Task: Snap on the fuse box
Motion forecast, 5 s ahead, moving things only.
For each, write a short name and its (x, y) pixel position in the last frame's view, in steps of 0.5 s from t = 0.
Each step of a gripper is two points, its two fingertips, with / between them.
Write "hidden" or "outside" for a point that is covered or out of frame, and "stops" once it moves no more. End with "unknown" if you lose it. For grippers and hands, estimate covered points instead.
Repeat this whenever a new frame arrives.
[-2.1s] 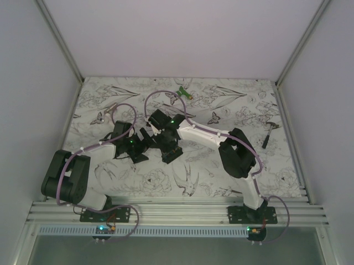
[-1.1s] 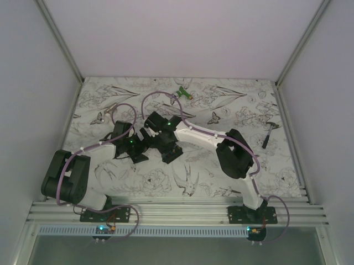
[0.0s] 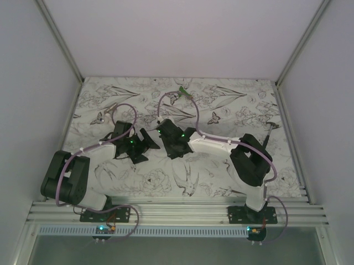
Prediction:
robot's left gripper: (147, 159)/(159, 148) (148, 160)/(160, 150) (147, 161)/(161, 151) (147, 163)/(161, 153) (147, 163)/(161, 153) (147, 163)/(161, 153) (147, 162)/(161, 153) (147, 162)/(161, 153) (147, 162)/(161, 153) (146, 160)/(160, 152) (159, 154)/(170, 149)
robot's right gripper: (170, 150)/(170, 150) (172, 149)/(172, 149) (172, 149)/(173, 149) (171, 149)/(174, 147) (174, 152)/(176, 151) (174, 151)/(174, 151) (175, 151)/(175, 151) (176, 153)/(176, 153) (175, 152)/(175, 152) (173, 155)/(176, 154) (182, 150)/(188, 149)

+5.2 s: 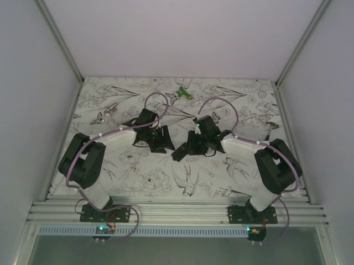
black fuse box base: (181, 152) (176, 150) (175, 149) (175, 149) (175, 149) (174, 148) stops
robot's left gripper: (166, 152)/(175, 149) (167, 157)/(174, 154) (165, 154)/(171, 152) (167, 151)/(170, 150) (167, 152)/(170, 151) (168, 152)/(170, 151) (169, 152)/(170, 151) (164, 152)/(169, 150) (149, 149)/(160, 143) (162, 151)/(172, 147) (165, 151)/(172, 149)
robot's right gripper: (184, 153)/(190, 154) (173, 148)/(180, 149) (175, 153)/(181, 154) (173, 155)/(178, 155) (172, 155)/(177, 156) (173, 154)/(175, 154) (173, 153)/(175, 153) (172, 146)/(177, 146) (175, 143)/(181, 143) (173, 150)/(178, 150) (173, 149)/(177, 150)

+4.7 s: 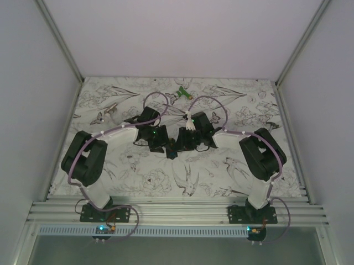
robot's left gripper: (164, 152)/(172, 149) (166, 151)/(172, 149) (168, 151)/(172, 149) (168, 151)/(172, 149) (168, 152)/(171, 150) (164, 149)/(172, 146) (133, 135)/(150, 129) (134, 125)/(153, 120) (162, 102)/(177, 104) (171, 108)/(183, 112) (173, 114)/(182, 117)
robot's right gripper: (173, 150)/(177, 150) (173, 149)/(176, 150) (173, 149)/(174, 149) (173, 150)/(174, 150) (173, 150)/(174, 150) (176, 145)/(180, 144) (201, 137)/(216, 135) (206, 132)/(223, 131) (205, 135)/(222, 134) (204, 137)/(220, 136) (202, 139)/(219, 137)

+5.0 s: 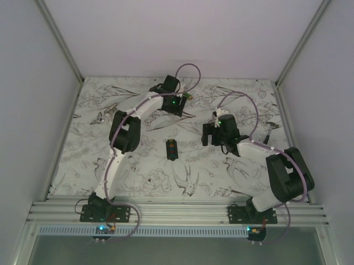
black fuse box base: (172, 150) (171, 150) (168, 150) stops
clear fuse box cover: (179, 112) (179, 112) hidden hidden (165, 147) (165, 149) stops
robot's left gripper: (173, 113)/(182, 117) (173, 115)/(179, 117) (156, 118)/(164, 118) (154, 136)/(162, 136) (160, 142)/(167, 145) (162, 147)/(168, 150) (161, 149)/(167, 152) (160, 150)/(167, 153) (156, 149)/(169, 154) (156, 146)/(164, 147) (161, 150)/(164, 150)
robot's right gripper: (202, 139)/(219, 137) (196, 142)/(211, 139) (177, 150)/(191, 144) (172, 152)/(187, 145) (198, 146)/(214, 143) (196, 146)/(212, 143) (196, 147)/(211, 144) (195, 147)/(210, 144) (189, 147)/(204, 144) (168, 145)/(178, 144) (168, 147)/(171, 147)

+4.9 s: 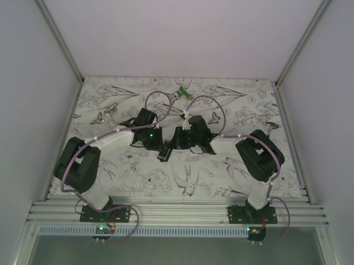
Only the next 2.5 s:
robot's left gripper: (160, 150)/(164, 150) (166, 155)/(174, 154) (118, 142)/(137, 135) (91, 153)/(109, 145) (106, 139)/(125, 138) (109, 138)/(127, 137)
robot's right gripper: (168, 147)/(171, 147) (175, 147)/(183, 146) (218, 123)/(237, 124) (236, 133)/(254, 134) (234, 130)/(252, 130) (233, 131)/(251, 130)

